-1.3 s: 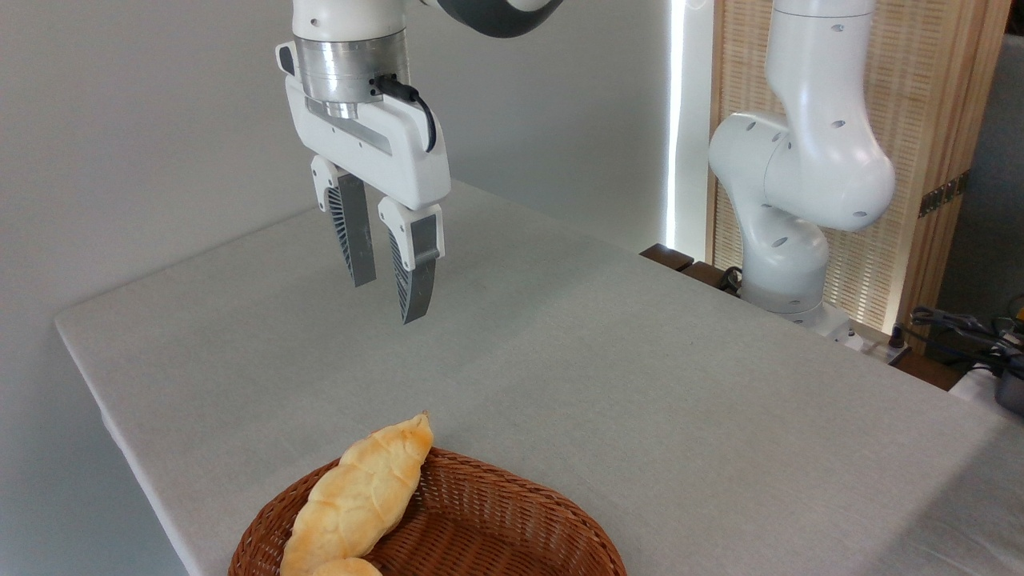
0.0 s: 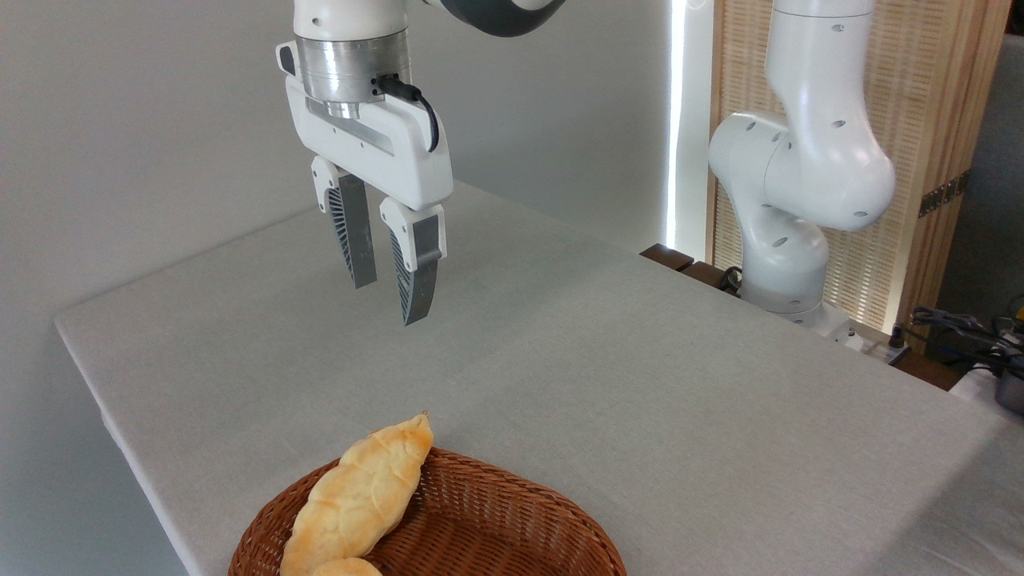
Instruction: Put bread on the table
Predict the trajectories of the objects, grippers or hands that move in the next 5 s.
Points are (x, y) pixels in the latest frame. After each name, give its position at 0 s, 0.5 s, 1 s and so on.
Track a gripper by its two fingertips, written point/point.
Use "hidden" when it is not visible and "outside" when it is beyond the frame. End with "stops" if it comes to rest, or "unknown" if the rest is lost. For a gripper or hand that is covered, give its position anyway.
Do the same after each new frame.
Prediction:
long braided bread loaf: (355, 499) (355, 499) (355, 499) (355, 499) (355, 499) (355, 499) (355, 499) (354, 443) (352, 386) (350, 330) (394, 343)
robot gripper: (366, 285)/(414, 322) (350, 339)/(410, 379) (333, 394)/(405, 436) (317, 448)/(400, 493) (320, 466)/(405, 510) (326, 478)/(406, 518) (330, 480)/(405, 515) (333, 419)/(396, 453) (336, 358)/(388, 391) (339, 298)/(379, 330) (364, 302)/(403, 334)

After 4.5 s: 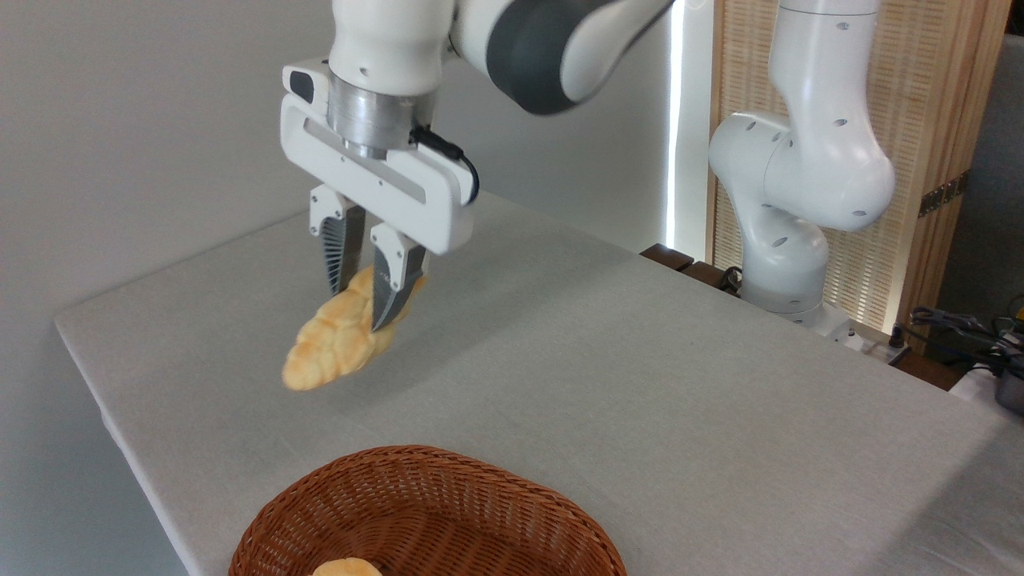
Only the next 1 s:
long braided bread loaf: (350, 330) (394, 343) (438, 356)
robot gripper: (339, 298)/(379, 330) (364, 302)/(403, 334) (389, 307)/(427, 338)

